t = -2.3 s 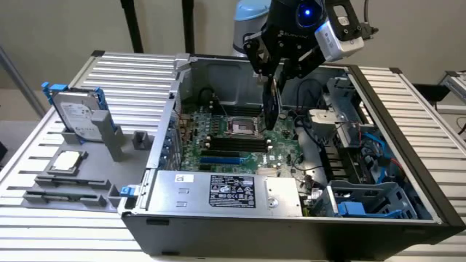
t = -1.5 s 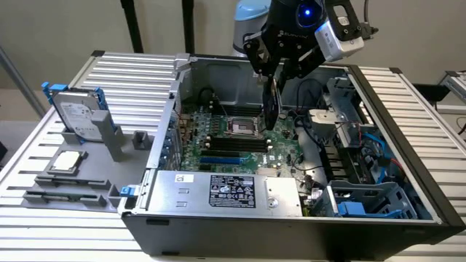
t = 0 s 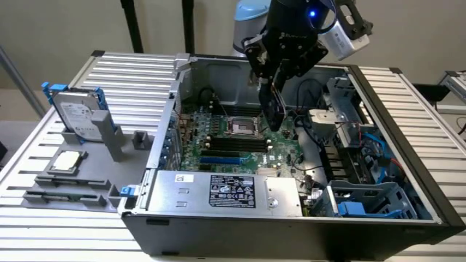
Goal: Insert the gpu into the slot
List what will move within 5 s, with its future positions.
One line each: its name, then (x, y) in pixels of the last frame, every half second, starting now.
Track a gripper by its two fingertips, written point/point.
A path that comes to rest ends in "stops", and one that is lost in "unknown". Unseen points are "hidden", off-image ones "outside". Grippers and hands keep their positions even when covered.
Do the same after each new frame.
graphics card with black cooler: (269, 95) (268, 95) (267, 96) (266, 96) (265, 97) (264, 99) (263, 100) (262, 101) (261, 103) stops
gripper: (274, 91)/(266, 92) (273, 92)/(265, 92) (273, 92)/(265, 94) (272, 93)/(265, 95) (272, 94)/(265, 96) (271, 95)/(265, 98) (271, 96)/(265, 100) (270, 98)/(265, 102) (270, 100)/(266, 104) stops

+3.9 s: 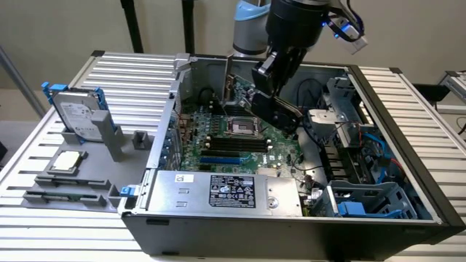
graphics card with black cooler: (261, 103) (261, 104) (260, 105) (260, 107) (259, 108) (259, 110) (258, 112) (256, 115) (253, 119) (249, 123) (246, 127)
gripper: (270, 99)/(265, 103) (270, 100)/(266, 105) (270, 101)/(266, 105) (269, 101)/(266, 106) (268, 101)/(266, 106) (267, 103)/(266, 108) (266, 105)/(265, 111) (265, 108)/(265, 114) (261, 111)/(261, 118) (257, 116)/(257, 122) (254, 121)/(254, 127)

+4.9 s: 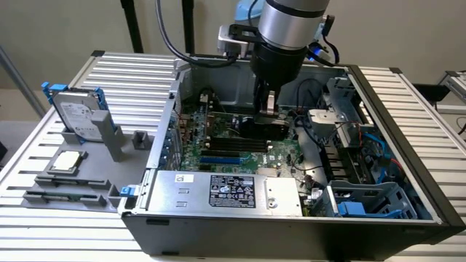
graphics card with black cooler: (247, 126) (241, 130) (234, 133) (228, 137) (225, 139) (223, 140) (221, 141) (221, 142) stops
gripper: (255, 120)/(255, 126) (248, 124)/(248, 130) (241, 127)/(241, 133) (235, 131)/(235, 137) (228, 132)/(228, 139) (228, 132)/(228, 139) (228, 133)/(228, 140) (228, 135)/(228, 142) (228, 137)/(227, 143) stops

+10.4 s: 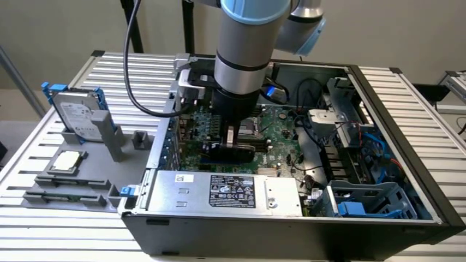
gripper: (224, 145)/(224, 152) (224, 147)/(223, 153) (223, 148)/(223, 154) (223, 145)/(223, 152) (224, 137)/(223, 149) (223, 131)/(223, 143) (220, 129)/(219, 141) (212, 129)/(211, 141) (205, 130)/(204, 140) (199, 135)/(199, 136) (194, 135)/(194, 135)

